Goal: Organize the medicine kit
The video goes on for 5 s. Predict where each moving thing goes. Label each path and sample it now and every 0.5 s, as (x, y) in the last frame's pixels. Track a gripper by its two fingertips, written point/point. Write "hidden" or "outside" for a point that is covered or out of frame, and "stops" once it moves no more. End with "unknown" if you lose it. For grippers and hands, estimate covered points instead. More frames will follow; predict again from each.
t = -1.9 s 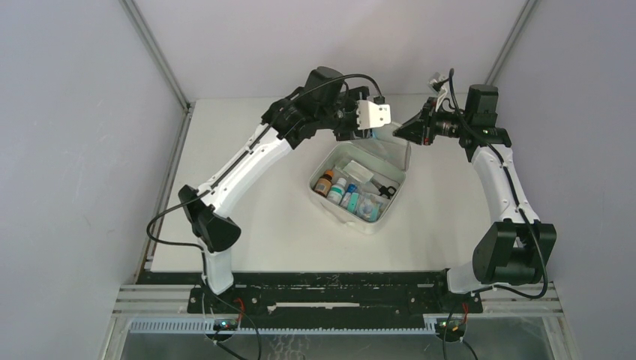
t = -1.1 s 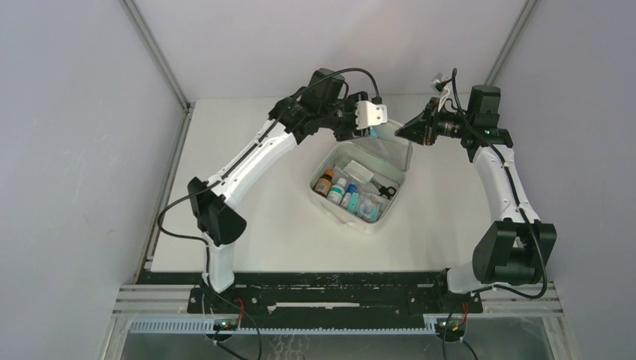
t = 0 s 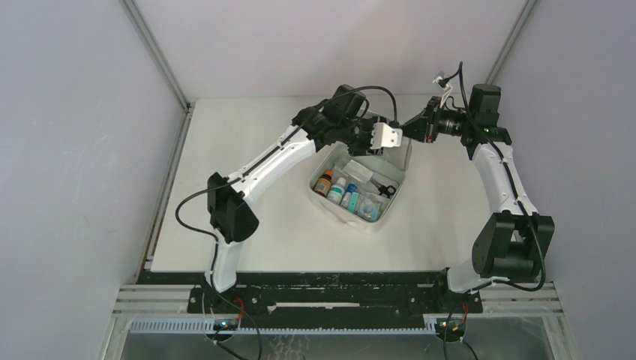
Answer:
white zippered medicine case: (361, 179) (361, 179) (356, 184) (355, 184) (355, 184) (355, 184) (350, 174) stops
robot's left gripper: (378, 138)/(376, 153) (367, 131)/(363, 160) (319, 139)/(318, 173) (300, 140)/(309, 172) (305, 157)/(321, 170) (316, 159)/(331, 167) (311, 184)/(320, 193) (325, 201)/(325, 225) (298, 148)/(313, 163) (311, 153)/(326, 158) (311, 177)/(321, 187)
robot's right gripper: (395, 130)/(396, 129) (395, 133)/(397, 130) (386, 154)/(391, 146) (389, 186)/(400, 172) (396, 200)/(411, 188) (387, 196)/(402, 191) (367, 153)/(380, 150) (366, 133)/(380, 126) (382, 167)/(399, 163) (368, 168)/(384, 167) (355, 147)/(369, 144)

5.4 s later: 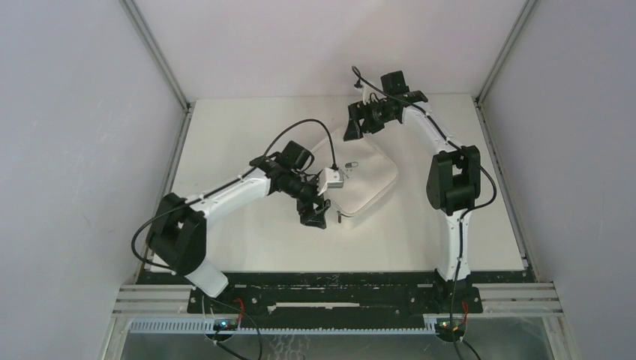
white zippered medicine case: (351, 178) (350, 178) (350, 178) (345, 179) (340, 180) (337, 181) (337, 181) (331, 176) (327, 173) stops
robot's left gripper: (324, 205)/(326, 226) (297, 157)/(310, 180) (302, 144)/(319, 156) (300, 165)/(312, 173) (293, 185)/(303, 201) (292, 170)/(304, 192) (307, 171)/(314, 195) (311, 174)/(317, 198) (309, 169)/(316, 194) stops
robot's right gripper: (347, 138)/(361, 132) (382, 156)/(399, 149) (382, 192)/(398, 187) (370, 174)/(383, 172) (367, 160)/(381, 153) (378, 191)/(390, 179) (371, 205)/(380, 191) (366, 196)/(372, 187) (364, 174)/(371, 164) (363, 198)/(372, 187) (358, 202)/(368, 196)

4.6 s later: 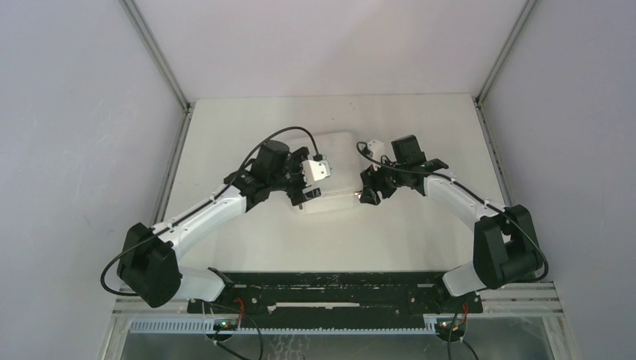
white zippered medicine case: (326, 172) (326, 172) (325, 172) (325, 172) (324, 171) (324, 170) (324, 169) (320, 172) (314, 176) (309, 180) (309, 180)
robot's left gripper: (307, 167)/(315, 193) (307, 166)/(314, 192) (307, 166)/(314, 192) (307, 166)/(315, 193) (322, 176)/(327, 203) (332, 183)/(333, 203) (332, 193)/(332, 193) (325, 198)/(325, 198) (314, 208)/(314, 208) (319, 190)/(319, 214) (341, 187)/(344, 213)
robot's right gripper: (360, 200)/(370, 190) (358, 203)/(366, 197) (359, 200)/(363, 197) (360, 199)/(361, 198) (361, 196)/(361, 196) (363, 195)/(363, 195) (365, 192)/(366, 191) (372, 188)/(373, 188) (365, 182)/(365, 182) (360, 185)/(360, 185) (360, 184)/(360, 184)

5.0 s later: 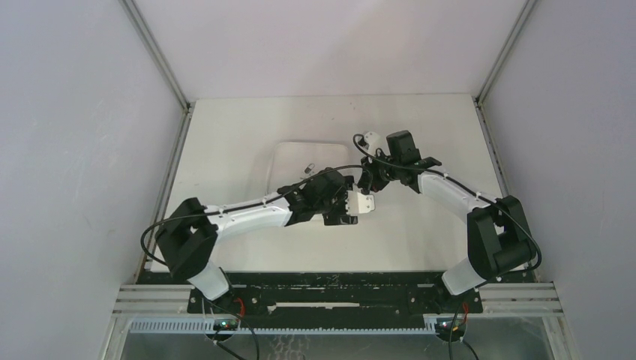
robot's left gripper: (341, 188)/(343, 213) (339, 204)/(339, 204) (323, 212)/(323, 212) (305, 217)/(305, 217) (306, 201)/(307, 221) (328, 194)/(330, 209) (316, 203)/(316, 203) (295, 218)/(295, 218) (297, 214)/(297, 214) stops
robot's right gripper: (360, 184)/(360, 184) (361, 185)/(361, 185) (361, 186)/(361, 186) (364, 177)/(364, 177) (360, 182)/(360, 182) (360, 183)/(361, 183) (360, 185)/(361, 184) (364, 181)/(364, 181) (345, 205)/(353, 195) (336, 209)/(343, 198) (336, 205)/(337, 201)

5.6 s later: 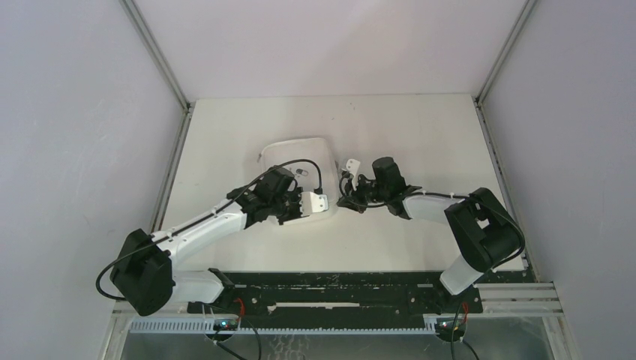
robot's left gripper: (300, 211)/(300, 211) (308, 191)/(310, 211) (321, 193)/(322, 210) (318, 203)/(318, 203) (314, 208)/(314, 208) (305, 217)/(305, 217) (295, 210)/(293, 235) (327, 185)/(337, 212) (326, 199)/(327, 201) (305, 210)/(305, 210) (288, 210)/(288, 212)
robot's right gripper: (338, 203)/(338, 202) (340, 200)/(340, 200) (344, 198)/(344, 198) (345, 196)/(345, 195) (345, 191)/(345, 191) (348, 174)/(348, 173) (348, 178)/(348, 178) (349, 180)/(349, 180) (351, 180)/(351, 179) (354, 179)/(355, 179) (343, 178)/(343, 177)

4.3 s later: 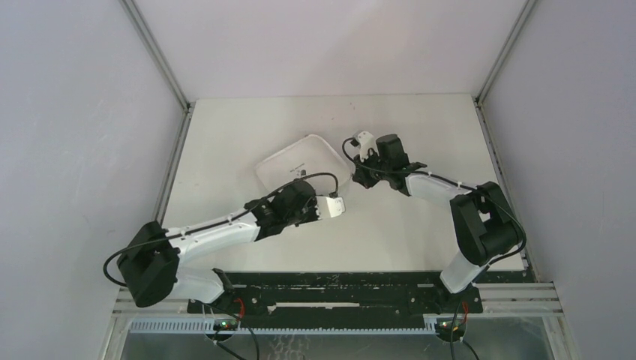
white zippered medicine case: (303, 178) (296, 183) (297, 181) (298, 181) (291, 183) (289, 188) (294, 190) (299, 190) (299, 190) (299, 189) (310, 184)
robot's left gripper: (310, 206)/(310, 206) (291, 213)/(291, 213) (296, 194)/(300, 220) (323, 187)/(326, 211) (314, 205)/(314, 205) (304, 216)/(304, 216) (304, 223)/(304, 223) (314, 222)/(314, 222) stops
robot's right gripper: (356, 177)/(356, 177) (345, 180)/(346, 179) (345, 173)/(345, 173) (346, 175)/(346, 174) (342, 183)/(342, 182) (338, 183)/(338, 182) (342, 162)/(342, 162) (342, 155)/(342, 155) (339, 153)/(339, 153) (336, 151)/(336, 151) (339, 151)/(342, 141)

